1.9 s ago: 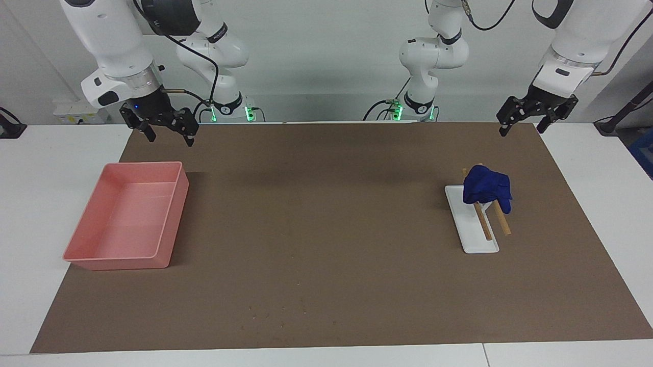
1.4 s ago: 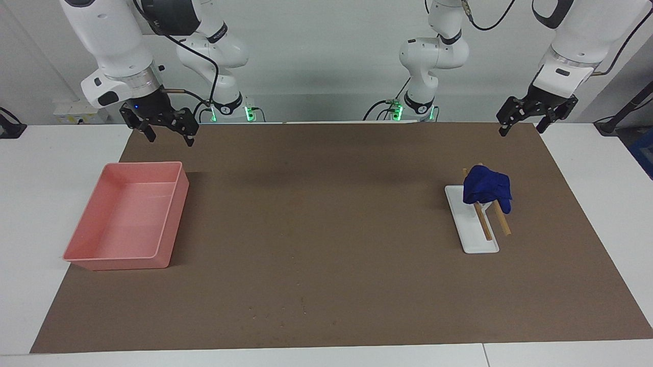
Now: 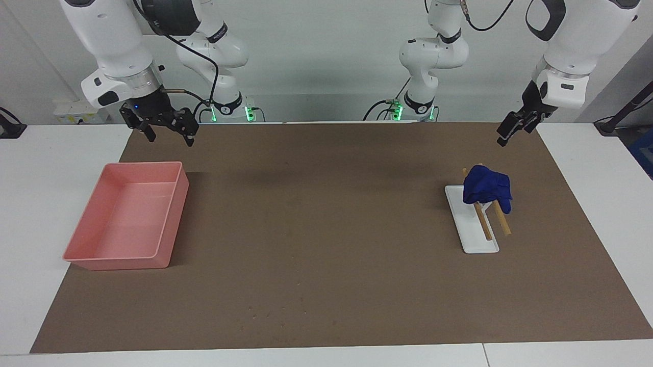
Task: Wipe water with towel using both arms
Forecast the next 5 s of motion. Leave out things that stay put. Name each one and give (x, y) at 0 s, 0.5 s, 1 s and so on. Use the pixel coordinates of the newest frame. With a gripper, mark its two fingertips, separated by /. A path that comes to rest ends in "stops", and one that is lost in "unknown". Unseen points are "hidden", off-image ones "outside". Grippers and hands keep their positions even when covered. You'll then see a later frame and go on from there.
blue towel: (488, 188) (488, 188) (488, 188) (488, 188) (487, 188) (488, 189) (487, 188) (479, 174) (441, 165) (393, 161) (359, 151)
robot's left gripper: (502, 147)/(525, 133) (502, 159)/(515, 142) (499, 176)/(503, 156) (500, 191)/(498, 170) (490, 196)/(489, 174) (489, 194)/(488, 183) (488, 192)/(487, 184) (483, 179)/(481, 173) (453, 167)/(450, 160) (395, 162)/(391, 155) (362, 151)/(358, 145)
robot's right gripper: (155, 139)/(190, 143) (155, 139)/(190, 143) (155, 139)/(190, 143) (155, 139)/(190, 143) (155, 139)/(190, 143) (155, 139)/(190, 143) (155, 140)/(190, 144) (179, 138)/(208, 147) (249, 135)/(263, 152) (306, 126)/(309, 149) (330, 126)/(333, 151)

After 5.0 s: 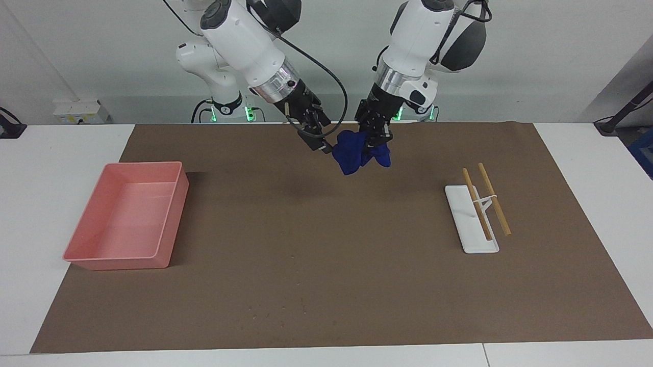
blue towel: (359, 151) (342, 146) (341, 145) (339, 144) (334, 146) (311, 176) (291, 211) (287, 247) (289, 260) (290, 251) (291, 226)
robot's left gripper: (363, 152)/(359, 145) (344, 143)/(341, 137) (343, 141)/(339, 135) (344, 142)/(340, 136) (343, 141)/(336, 131) (365, 150)/(352, 129) (434, 169)/(418, 145) (502, 169)/(488, 145) (520, 165)/(517, 144) (517, 163)/(523, 145) (525, 155)/(552, 145)
robot's right gripper: (329, 126)/(332, 151) (334, 129)/(337, 153) (334, 129)/(337, 152) (335, 140)/(337, 147) (333, 146)/(333, 146) (308, 164)/(308, 164) (291, 218)/(291, 218) (286, 261)/(286, 261) (288, 270)/(288, 270) (286, 261)/(286, 261) (290, 234)/(290, 234)

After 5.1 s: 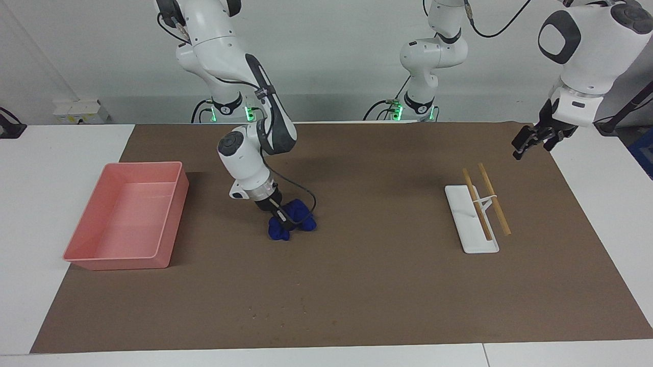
blue towel: (292, 219) (285, 193) (284, 183) (278, 175) (251, 186) (214, 178) (148, 180) (129, 186) (148, 189) (155, 198) (156, 199)
robot's left gripper: (521, 156)/(549, 147) (506, 164)/(537, 158) (505, 162)/(535, 157) (502, 162)/(533, 158) (501, 161)/(532, 158) (502, 162)/(534, 160) (503, 163)/(535, 160) (502, 162)/(534, 160) (503, 152)/(536, 150) (505, 142)/(538, 140) (504, 140)/(538, 138)
robot's right gripper: (288, 227)/(288, 227) (281, 201)/(281, 201) (279, 181)/(279, 181) (270, 183)/(270, 183) (252, 191)/(252, 191) (213, 184)/(213, 184) (150, 186)/(150, 186) (130, 193)/(130, 193) (148, 192)/(148, 192) (133, 192)/(150, 195) (143, 180)/(174, 181)

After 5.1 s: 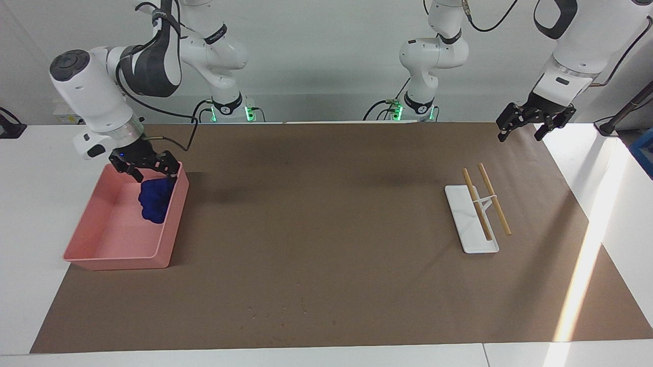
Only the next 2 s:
robot's right gripper: (148, 179)/(180, 180) (180, 162)/(213, 166) (159, 138)/(195, 143) (151, 134)/(185, 140) (154, 135)/(188, 141)

